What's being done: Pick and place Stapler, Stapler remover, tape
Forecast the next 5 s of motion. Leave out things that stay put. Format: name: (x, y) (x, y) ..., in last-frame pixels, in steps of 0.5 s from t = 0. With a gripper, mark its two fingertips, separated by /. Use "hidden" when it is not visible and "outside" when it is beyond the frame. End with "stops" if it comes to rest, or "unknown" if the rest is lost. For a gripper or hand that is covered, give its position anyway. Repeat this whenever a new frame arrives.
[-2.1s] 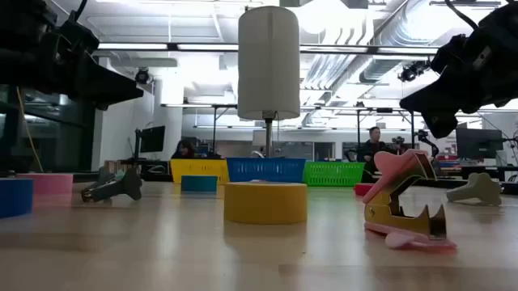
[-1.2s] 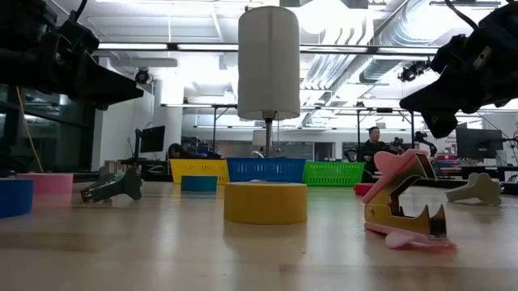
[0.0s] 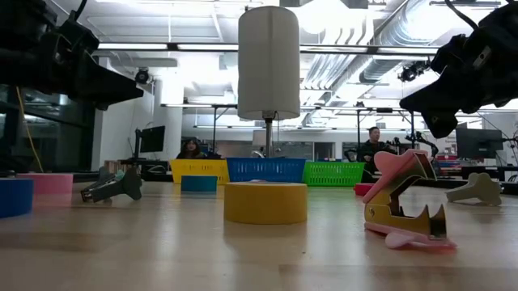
robot's left gripper: (141, 97)/(134, 90) (140, 119)/(135, 117) (143, 147)/(145, 149) (146, 158)/(148, 161) (133, 157)/(126, 162) (139, 160)/(126, 165) (136, 168)/(119, 175) (132, 178)/(116, 184) (133, 180)/(123, 184) (137, 182)/(133, 184) (178, 159)/(177, 162)

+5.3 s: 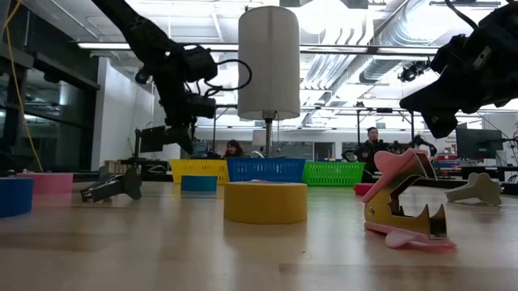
robot's left gripper: (191, 149)/(191, 153) (190, 156)/(189, 160) (190, 153)/(188, 162) (188, 148)/(186, 158) (165, 135)/(162, 145) (129, 136)/(136, 143) (90, 142)/(105, 147) (63, 149)/(82, 145) (55, 184)/(80, 177) (61, 202)/(88, 198) (78, 201)/(104, 198)

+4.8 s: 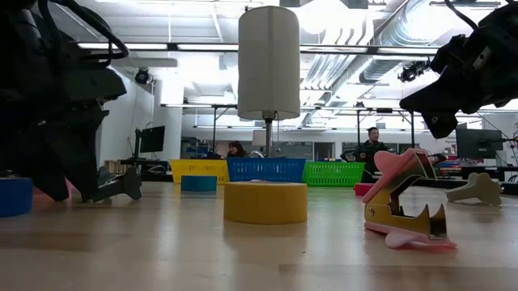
black staple remover: (113, 185) (113, 185) (111, 185) (110, 184) (119, 170) (154, 127) (185, 128) (190, 135) (190, 145) (190, 153) hidden
robot's left gripper: (72, 203)/(99, 199) (89, 203)/(116, 202) (103, 201)/(129, 202) (106, 203)/(121, 205) (120, 183)/(128, 185) (158, 129)/(165, 132) (187, 131)/(192, 135) (190, 140)/(195, 142) (193, 151)/(198, 152) (189, 157)/(198, 158) (186, 157)/(198, 160)

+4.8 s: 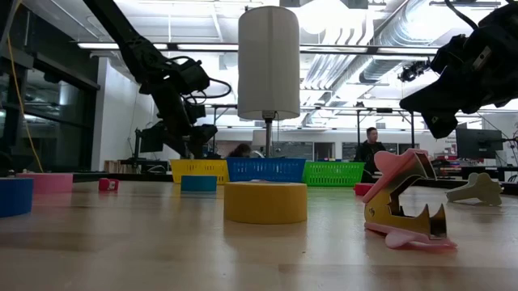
pink tape roll: (44, 184) (44, 184) (44, 184) (44, 184) (44, 184) (44, 184) (44, 184) (47, 182) (57, 177) (67, 172) (152, 132)
robot's left gripper: (187, 157)/(199, 159) (188, 153)/(200, 158) (187, 142)/(196, 148) (177, 136)/(184, 142) (154, 125)/(157, 132) (98, 126)/(101, 135) (55, 148)/(52, 157) (41, 166)/(38, 174) (41, 177)/(41, 185) (59, 175)/(59, 175) (175, 104)/(176, 104)

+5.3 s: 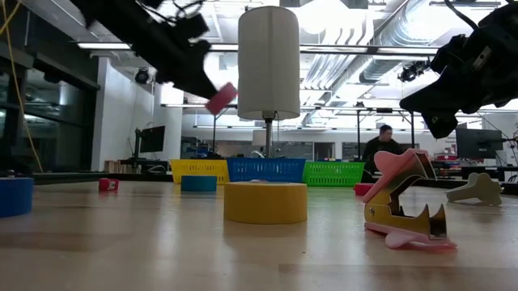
pink tape roll: (221, 99) (244, 128) (251, 146) hidden hidden hidden hidden hidden hidden hidden hidden
teal tape roll: (199, 184) (199, 184) (199, 184) (199, 184) (199, 184) (199, 184) (197, 183) (191, 183) (185, 182) (205, 152) (250, 129)
robot's left gripper: (218, 99)/(219, 99) (238, 128)/(239, 128) (245, 145)/(247, 146) (238, 151)/(243, 152) (232, 144)/(240, 146) (197, 160)/(195, 160) (190, 172)/(185, 174) (194, 184)/(190, 186) (190, 188)/(190, 189) (196, 159)/(195, 160) (266, 120)/(266, 120)

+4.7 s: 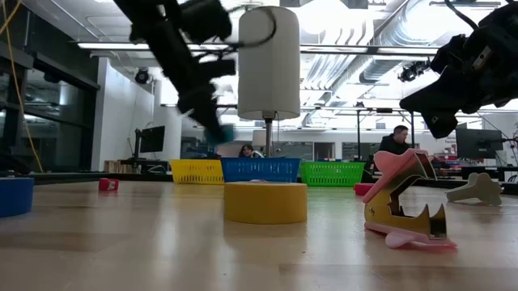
teal tape roll: (219, 134) (265, 126) (279, 137) (282, 154) (281, 159) hidden hidden hidden hidden hidden hidden
robot's left gripper: (224, 138)/(224, 139) (272, 128)/(273, 128) (286, 138)/(287, 138) (287, 158)/(288, 158) (286, 161)/(287, 161) (286, 161)/(292, 159) (275, 154)/(282, 153) (235, 146)/(241, 148) (196, 141)/(196, 144) (119, 148)/(112, 152) (52, 156)/(30, 160)

